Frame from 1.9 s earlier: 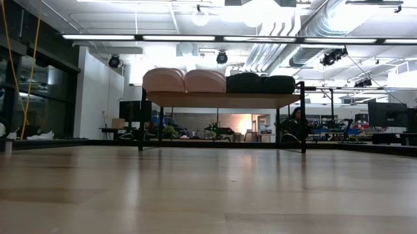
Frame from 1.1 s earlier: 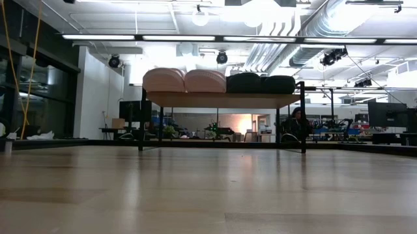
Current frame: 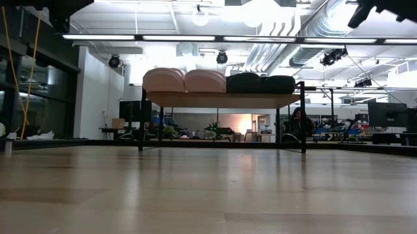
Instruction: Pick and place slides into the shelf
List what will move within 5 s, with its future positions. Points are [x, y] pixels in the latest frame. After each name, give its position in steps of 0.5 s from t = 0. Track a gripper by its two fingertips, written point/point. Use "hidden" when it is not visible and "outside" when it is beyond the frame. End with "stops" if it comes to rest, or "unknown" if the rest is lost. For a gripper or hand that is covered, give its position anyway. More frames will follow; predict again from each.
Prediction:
robot's left gripper: outside [105, 12]/outside [113, 30]/[107, 13] [116, 41]/[110, 25] [116, 56]/[110, 42] [115, 58]/[110, 46] [116, 63]/[111, 52] [117, 65]/[111, 57] [113, 59]/[112, 58] stops
robot's right gripper: outside outside outside outside [327, 16]/[327, 16] [323, 43]/[323, 43] [324, 68]/[324, 68] stops

